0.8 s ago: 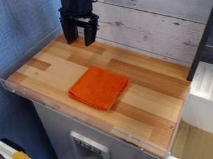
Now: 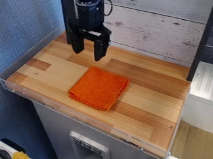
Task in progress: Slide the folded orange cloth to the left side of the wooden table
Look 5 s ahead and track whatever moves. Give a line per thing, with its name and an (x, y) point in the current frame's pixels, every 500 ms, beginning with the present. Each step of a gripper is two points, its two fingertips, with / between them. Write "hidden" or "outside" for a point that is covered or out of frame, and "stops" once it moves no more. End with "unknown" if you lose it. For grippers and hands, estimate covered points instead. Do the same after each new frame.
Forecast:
folded orange cloth: (99, 88) (99, 88) (99, 88) (99, 88) (99, 88) (99, 88) (92, 83) (80, 74) (69, 68) (60, 68) (54, 69)
black robot gripper: (77, 53)/(97, 61) (84, 58)/(103, 67) (91, 63)/(106, 70) (102, 78)/(107, 80) (104, 88)/(108, 89) (102, 90)/(105, 91) (93, 86)/(96, 87) (82, 77)/(85, 79) (70, 71)/(73, 72) (61, 70)/(65, 71) (57, 66)/(70, 69)

